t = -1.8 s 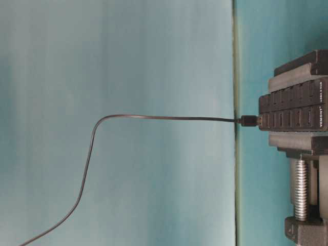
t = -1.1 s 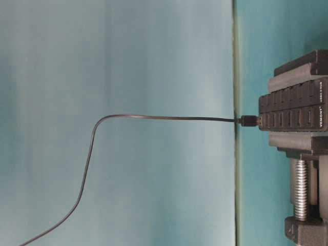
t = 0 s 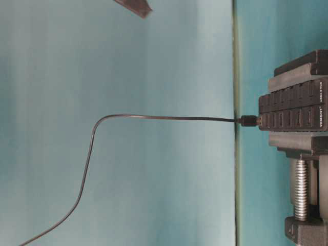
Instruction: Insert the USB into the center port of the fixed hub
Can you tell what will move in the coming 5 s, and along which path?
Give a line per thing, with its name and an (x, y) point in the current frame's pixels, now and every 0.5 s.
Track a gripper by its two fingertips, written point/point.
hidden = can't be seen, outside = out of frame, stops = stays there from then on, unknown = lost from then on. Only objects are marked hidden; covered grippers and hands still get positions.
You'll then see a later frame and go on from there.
black robot gripper: (148, 15)/(147, 13) (175, 38)/(174, 37) (203, 69)/(201, 68) (222, 90)/(221, 89) (234, 99)/(232, 97) (240, 100)/(238, 99) (233, 107)/(232, 106) (237, 113)/(234, 112) (244, 119)/(240, 117) (251, 124)/(245, 122) (249, 125)/(245, 122)

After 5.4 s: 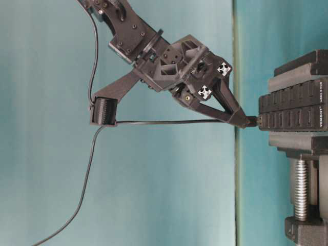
black USB plug with cable: (250, 121) (238, 124) (222, 127) (206, 124) (212, 122) (226, 123) (239, 124) (255, 122) (265, 121) (266, 121) (268, 121)
black robot gripper: (247, 125)/(245, 122) (235, 128)/(233, 126) (218, 131)/(217, 128) (201, 127)/(201, 125) (207, 125)/(207, 123) (221, 126)/(220, 124) (235, 127)/(233, 125) (249, 126)/(248, 124) (260, 125)/(259, 122) (262, 124)/(260, 122) (263, 124)/(262, 122)

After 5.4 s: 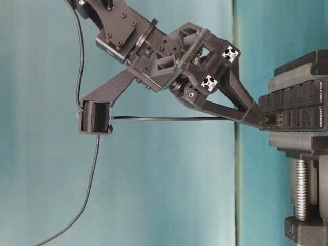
black robot gripper: (264, 124)/(263, 121) (265, 124)/(263, 121) (268, 124)/(266, 122) (271, 125)/(269, 122) (274, 123)/(270, 121) (283, 117)/(274, 116) (285, 116)/(272, 115) (276, 115)/(259, 113) (249, 106)/(234, 106) (224, 86)/(212, 87) (215, 57)/(204, 63)

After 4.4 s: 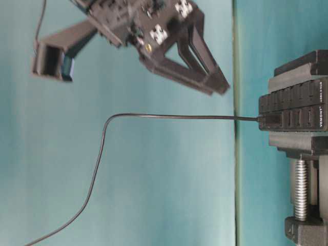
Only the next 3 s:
black robot gripper: (225, 91)/(213, 92) (216, 59)/(204, 64) (213, 47)/(201, 55) (210, 35)/(198, 45) (207, 25)/(196, 37) (204, 19)/(194, 32) (202, 19)/(192, 32)

